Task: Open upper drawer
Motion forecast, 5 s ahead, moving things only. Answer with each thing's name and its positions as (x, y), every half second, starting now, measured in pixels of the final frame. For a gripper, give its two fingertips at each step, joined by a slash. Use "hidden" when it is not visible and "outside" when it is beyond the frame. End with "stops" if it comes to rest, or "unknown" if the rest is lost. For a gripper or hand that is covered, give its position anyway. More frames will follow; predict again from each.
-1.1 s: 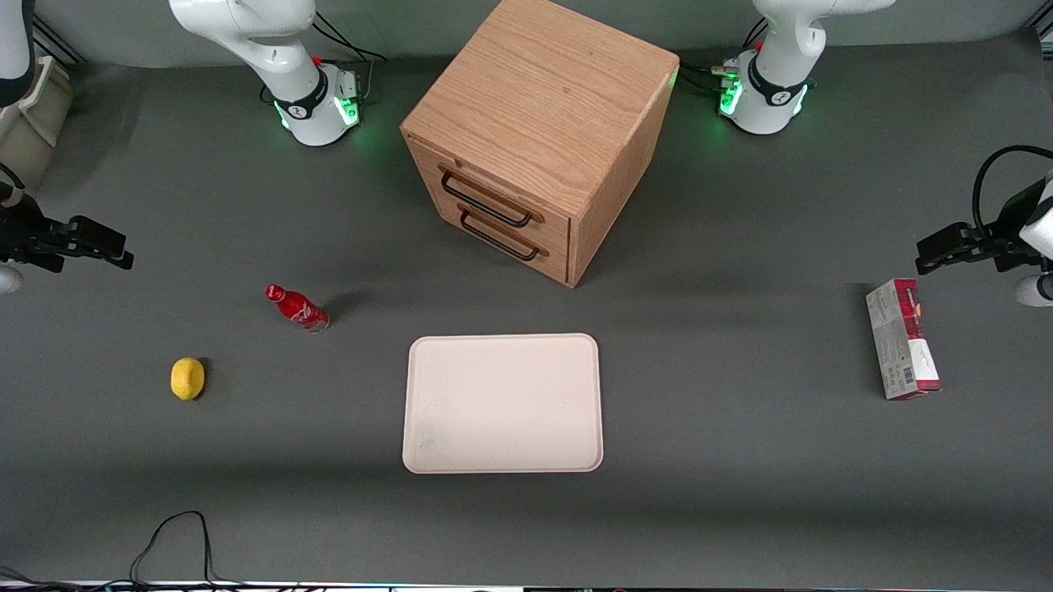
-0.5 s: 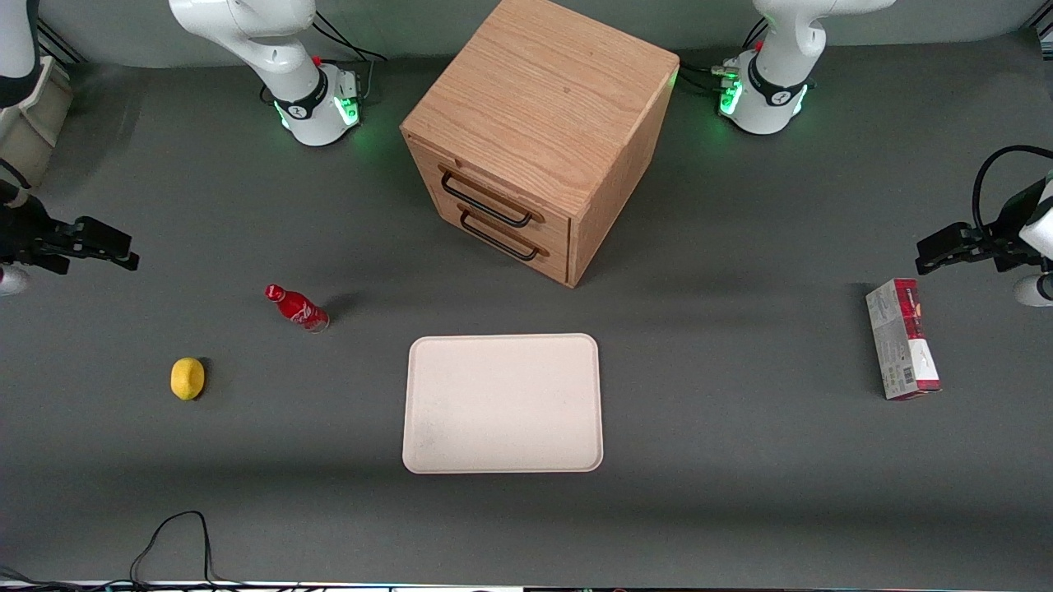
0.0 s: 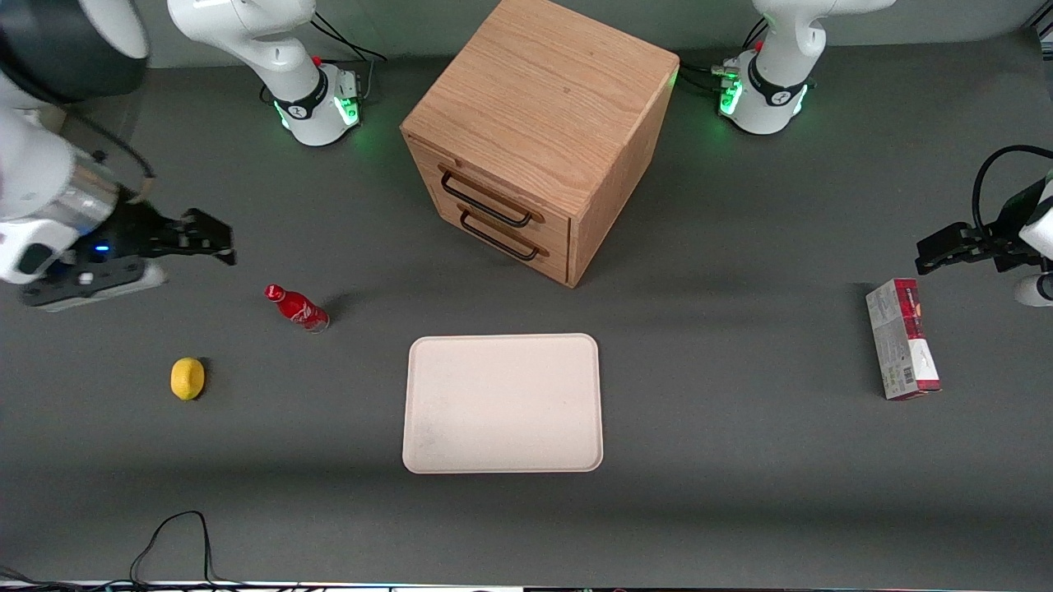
wooden upper drawer: (530, 135) (530, 135) (530, 135) (530, 135) (530, 135) (530, 135) (530, 135) (530, 135) (528, 137) (524, 143) (515, 158)
gripper: (171, 277)/(234, 260) (314, 263)/(370, 231) (414, 231)/(456, 191) (432, 229)/(467, 183) (442, 233)/(472, 184) (448, 246)/(476, 200) (457, 237)/(483, 192) (453, 242)/(480, 198) (451, 248)/(478, 204) (452, 261)/(479, 219) (439, 275)/(468, 233)

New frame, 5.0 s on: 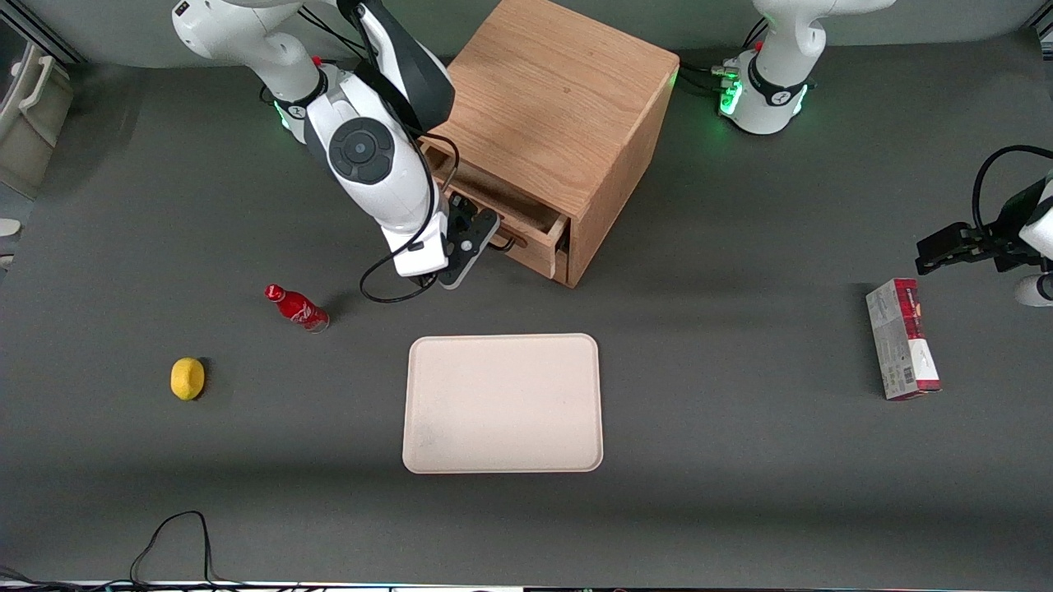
wooden upper drawer: (515, 158) (499, 181) (483, 207) (469, 229) (459, 245) stops
gripper: (439, 275)/(468, 233) (421, 299)/(452, 257) (401, 329)/(434, 287) (384, 350)/(419, 309) (371, 368)/(409, 327) (352, 376)/(394, 333) (239, 356)/(297, 321) (138, 319)/(205, 306) (77, 299)/(141, 296) (70, 282)/(132, 282) (62, 282)/(125, 283)

